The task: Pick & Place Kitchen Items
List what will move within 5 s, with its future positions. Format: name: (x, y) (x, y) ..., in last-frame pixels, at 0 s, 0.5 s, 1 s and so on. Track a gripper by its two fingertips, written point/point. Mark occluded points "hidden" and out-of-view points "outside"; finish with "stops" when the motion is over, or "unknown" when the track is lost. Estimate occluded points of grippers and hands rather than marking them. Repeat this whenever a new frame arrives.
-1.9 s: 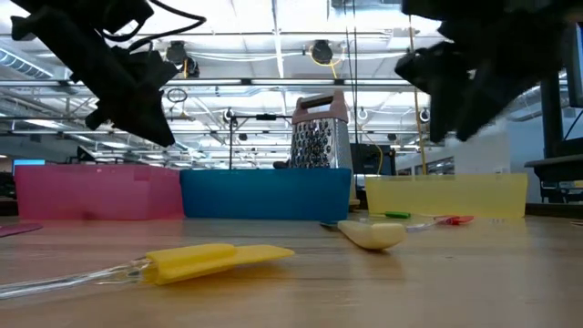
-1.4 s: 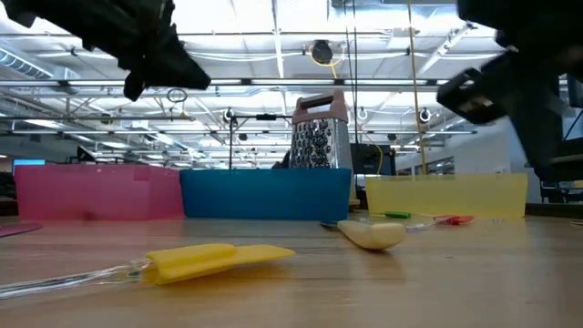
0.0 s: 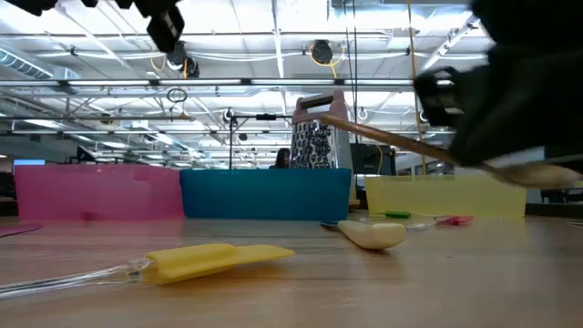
wooden spoon: (465, 157) (393, 140) (321, 123) (321, 123) (319, 122) (282, 102) (210, 93) (132, 129) hidden hidden hidden
pink plastic bin: (100, 192) (100, 192) (100, 192) (100, 192) (100, 192) (100, 192) (100, 192) (100, 192) (112, 192) (129, 191) (135, 191)
blue plastic bin: (266, 194) (266, 194) (266, 194) (266, 194) (266, 194) (266, 194) (266, 194) (266, 194) (277, 194) (288, 194) (291, 194)
robot's left gripper: outside outside (297, 84)/(296, 86) (300, 117)/(299, 121) (296, 123)/(296, 124) (278, 127)/(278, 127) (201, 76)/(201, 75) (138, 143)/(141, 143) (170, 178)/(173, 178) (188, 202)/(192, 202) (186, 200)/(193, 200)
robot's right gripper: (443, 149)/(441, 148) (321, 105)/(321, 105) (312, 120)/(312, 120) (312, 120)/(312, 120) (312, 120)/(312, 120) (319, 66)/(314, 70) outside/(334, 2) outside/(334, 4) outside/(333, 4) outside/(334, 7) outside/(334, 8)

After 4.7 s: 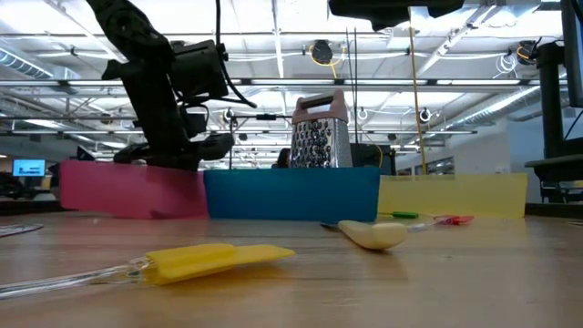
red spatula with clear handle: (435, 222) (435, 222) (435, 222) (435, 222) (435, 222) (435, 222) (434, 208) (419, 185) (419, 158) (380, 116) (319, 101)
robot's left gripper: (189, 200)/(192, 200) (184, 200)/(194, 200) (184, 174)/(193, 174) (191, 138)/(197, 135) (187, 125)/(193, 121) (187, 124)/(193, 120) (187, 124)/(193, 120) (187, 124)/(193, 120) (187, 124)/(193, 120) (196, 116)/(202, 112) (206, 106)/(211, 102)
robot's right gripper: outside/(334, 8) outside/(335, 8) (346, 3)/(334, 14) (356, 80)/(345, 86) (404, 177)/(393, 173) (472, 218)/(455, 210) (459, 220)/(439, 213) (472, 240)/(458, 236) (452, 219)/(450, 218) (375, 90)/(374, 91) (328, 141)/(328, 141)

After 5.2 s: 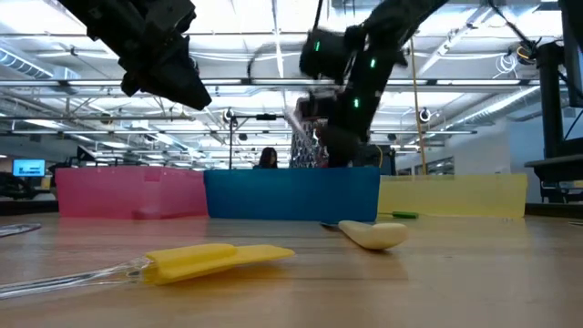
robot's right gripper: (336, 183)/(337, 182) (344, 212)/(345, 209) (330, 194)/(334, 188) (348, 137)/(350, 136) (407, 179)/(408, 177) (404, 203)/(407, 202) (407, 206)/(411, 205) (412, 208)/(413, 206) (392, 176)/(394, 175) (407, 211)/(410, 204) (406, 220)/(410, 215)

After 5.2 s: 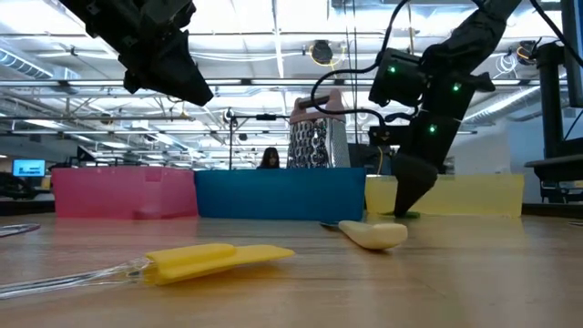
green spatula with clear handle: (436, 217) (438, 216) (439, 193) (399, 121) (334, 82) (308, 167) hidden hidden hidden hidden hidden
robot's left gripper: (209, 102)/(213, 97) (208, 102)/(213, 97) (209, 101)/(213, 96) (209, 101)/(214, 96) (210, 100)/(214, 95) (210, 99)/(215, 95) (210, 99)/(215, 95) (210, 100)/(215, 95) (200, 89)/(204, 82) (190, 51)/(192, 37) outside
robot's right gripper: (409, 219)/(410, 215) (412, 215)/(412, 215) (420, 182)/(420, 182) (381, 82)/(381, 82) (299, 39)/(299, 39) (292, 154)/(292, 154) (289, 176)/(290, 175) (273, 137)/(276, 137) (294, 52)/(293, 62) (372, 95)/(363, 104) (405, 91)/(391, 104)

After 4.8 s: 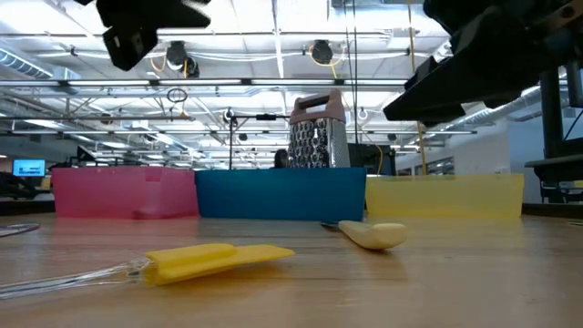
yellow spatula with clear handle: (148, 269) (148, 269) (148, 269) (148, 269) (148, 269) (147, 268) (151, 246) (163, 191) (175, 137) (182, 104) hidden
robot's left gripper: (208, 17)/outside outside (286, 109)/(287, 96) (275, 190)/(272, 182) (262, 157)/(248, 137) (246, 204)/(228, 188) (233, 278)/(220, 297) (203, 292)/(191, 305) (230, 197)/(229, 197) (297, 82)/(297, 82) (324, 129)/(325, 130)
robot's right gripper: (404, 96)/(389, 108) (394, 105)/(385, 114) (392, 99)/(383, 109) (391, 96)/(384, 110) (390, 94)/(384, 110) (391, 96)/(386, 112) (393, 100)/(386, 115) (393, 100)/(387, 115) (393, 100)/(387, 115) (389, 103)/(384, 116) (388, 109)/(384, 121)

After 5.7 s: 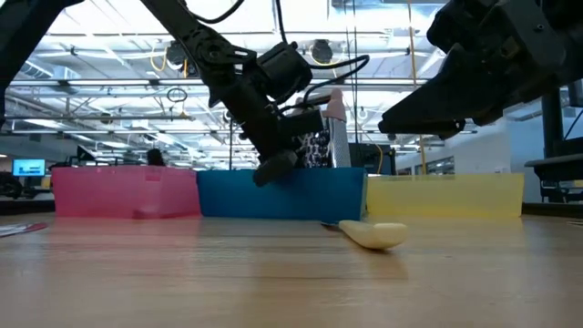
knife with cream handle: (8, 231) (8, 231) (8, 231) (8, 231) (8, 231) (10, 231) (42, 214) (138, 138) (206, 96) (265, 67) (324, 37)
robot's left gripper: (314, 197)/(313, 201) (305, 168)/(307, 173) (260, 85)/(265, 76) (162, 86)/(170, 68) outside/(4, 151) outside outside (147, 131)/(152, 129) (245, 112)/(248, 109) (315, 68)/(318, 65) (334, 36)/(336, 32)
robot's right gripper: (385, 116)/(382, 124) (370, 125)/(370, 131) (360, 131)/(361, 134) (344, 113)/(345, 110) (331, 94)/(333, 90) (326, 89)/(327, 88) (327, 94)/(328, 95) (342, 130)/(341, 132) (374, 126)/(368, 134) (387, 114)/(386, 120) (349, 3)/(347, 17)

